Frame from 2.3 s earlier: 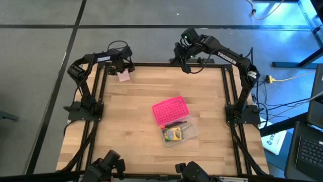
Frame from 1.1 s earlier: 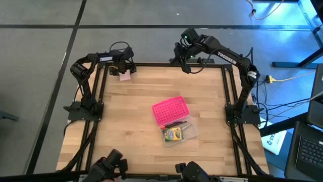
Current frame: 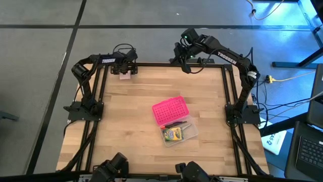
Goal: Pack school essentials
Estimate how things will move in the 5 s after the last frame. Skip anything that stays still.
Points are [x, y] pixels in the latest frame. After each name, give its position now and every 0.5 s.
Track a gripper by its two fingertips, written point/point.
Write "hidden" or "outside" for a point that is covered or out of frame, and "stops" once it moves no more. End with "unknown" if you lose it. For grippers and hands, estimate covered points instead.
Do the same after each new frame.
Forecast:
pink sticky note pad: [125, 74] [126, 74] [126, 74] [129, 78] [134, 83] hidden [163, 98] [174, 110] [179, 119] [180, 123] [180, 123]
robot's left gripper: [120, 75]/[130, 75] [121, 75]/[130, 75] [122, 74]/[131, 76] [124, 74]/[132, 78] [130, 79]/[138, 82] [143, 88]/[150, 93] [158, 93]/[163, 101] [175, 106]/[177, 116] [181, 114]/[183, 124] [182, 120]/[183, 130] [182, 119]/[183, 129]
robot's right gripper: [170, 65]/[170, 64] [170, 65]/[170, 64] [170, 65]/[170, 64] [170, 65]/[170, 65] [171, 67]/[171, 66] [181, 76]/[181, 76] [190, 82]/[189, 82] [194, 86]/[194, 86] [194, 86]/[194, 85] [194, 91]/[194, 90] [193, 90]/[193, 90]

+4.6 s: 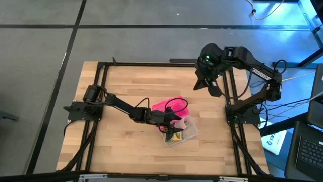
pink sticky note pad: [180, 123] [180, 123] [181, 124] [183, 124] [188, 128] [190, 128] stops
robot's left gripper: [182, 120]/[183, 130] [182, 118]/[184, 128] [183, 120]/[185, 130] [184, 119]/[185, 130] [183, 118]/[186, 130] [185, 113]/[186, 125] [177, 104]/[177, 118] [161, 98]/[163, 112] [157, 99]/[160, 113] stops
robot's right gripper: [194, 91]/[194, 90] [193, 90]/[193, 89] [192, 89]/[192, 89] [191, 89]/[191, 88] [191, 89]/[191, 88] [191, 89]/[191, 88] [191, 88]/[190, 88] [197, 93]/[196, 92] [202, 107]/[202, 106] [201, 119]/[201, 119] [195, 125]/[195, 125]

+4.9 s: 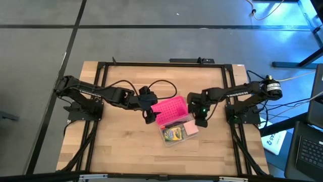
robot's left gripper: [157, 98]/[161, 112] [157, 99]/[161, 113] [157, 99]/[161, 113] [157, 98]/[161, 112] [157, 98]/[161, 112] [157, 98]/[161, 112] [157, 98]/[161, 112] [150, 103]/[157, 114] [146, 110]/[155, 117] [145, 110]/[154, 117] [147, 115]/[156, 119]
robot's right gripper: [196, 125]/[196, 125] [199, 126]/[199, 125] [196, 122]/[196, 122] [192, 122]/[192, 121] [196, 120]/[196, 120] [193, 121]/[193, 121] [194, 121]/[194, 120] [186, 115]/[186, 114] [181, 112]/[181, 112] [183, 101]/[183, 101] [187, 97]/[187, 97]

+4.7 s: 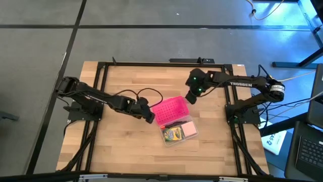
robot's left gripper: [145, 113]/[154, 118] [148, 117]/[156, 121] [152, 118]/[160, 122] [151, 120]/[159, 124] [151, 118]/[157, 120] [146, 116]/[150, 117] [148, 114]/[149, 114] [150, 109]/[150, 109] [154, 110]/[154, 110] stops
robot's right gripper: [185, 98]/[185, 98] [187, 97]/[187, 97] [187, 97]/[187, 97] [187, 97]/[187, 97] [189, 96]/[189, 95] [194, 95]/[194, 95] [190, 96]/[190, 95] [187, 98]/[187, 98] [185, 99]/[185, 99] [183, 101]/[183, 101] [182, 103]/[182, 103]

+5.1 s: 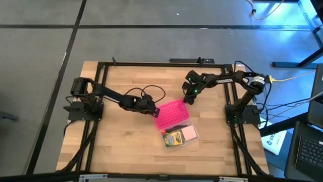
robot's left gripper: [154, 110]/[154, 110] [154, 112]/[154, 112] [151, 114]/[151, 114] [150, 118]/[150, 118] [152, 118]/[152, 118] [152, 121]/[152, 121] [146, 123]/[146, 123] [146, 119]/[146, 119] stops
robot's right gripper: [182, 103]/[183, 103] [184, 103]/[184, 103] [187, 105]/[187, 105] [185, 108]/[186, 108] [183, 109]/[183, 108] [183, 109]/[183, 109] [187, 108]/[187, 108] [194, 114]/[194, 114] [194, 122]/[195, 121] [192, 124]/[194, 121] [191, 126]/[193, 124]

